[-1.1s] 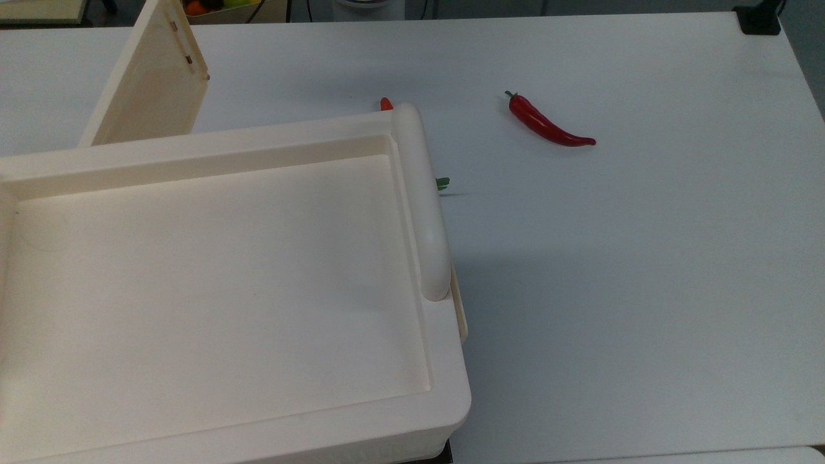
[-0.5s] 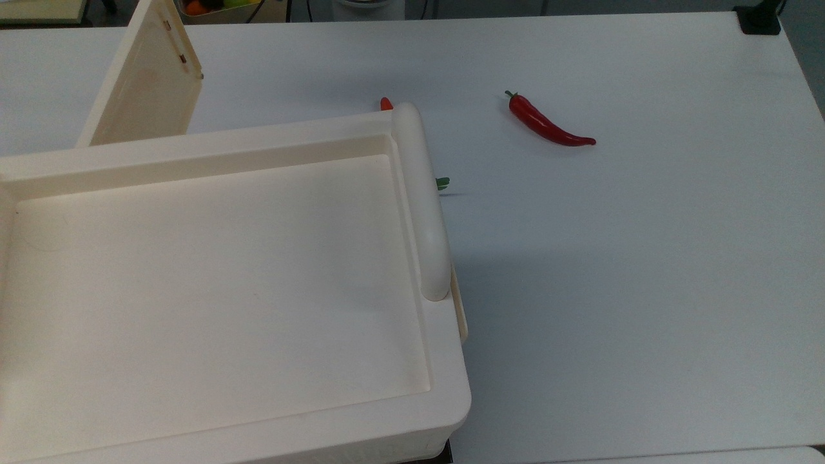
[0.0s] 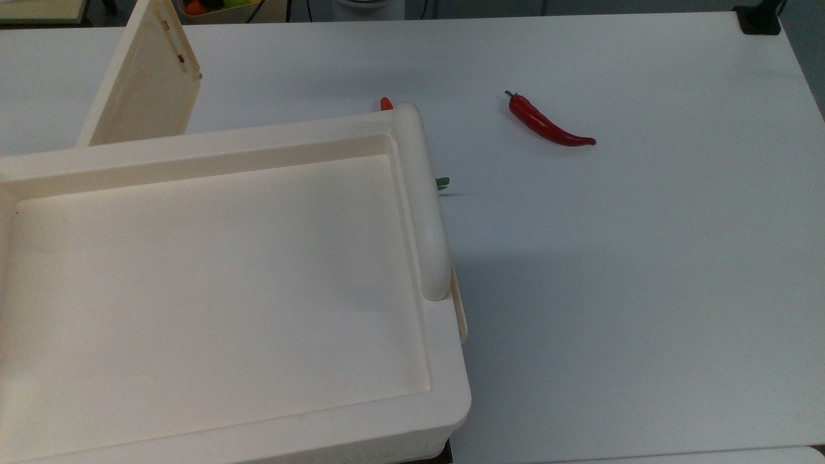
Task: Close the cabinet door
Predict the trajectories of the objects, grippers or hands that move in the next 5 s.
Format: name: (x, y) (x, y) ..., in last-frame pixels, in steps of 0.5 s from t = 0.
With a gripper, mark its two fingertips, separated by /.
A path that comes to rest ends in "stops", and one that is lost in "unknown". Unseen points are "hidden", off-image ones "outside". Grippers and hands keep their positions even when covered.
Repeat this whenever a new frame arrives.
cream cabinet door: (140, 103) (139, 103) (139, 103) (152, 108) (200, 134) (229, 170) hidden hidden hidden hidden hidden
black robot gripper: outside outside outside (162, 72)/(170, 69) (231, 110)/(240, 107) (284, 166)/(293, 165) (293, 198)/(302, 197) (291, 203)/(300, 202) (291, 161)/(300, 160) (284, 76)/(299, 78) (302, 36)/(311, 37)

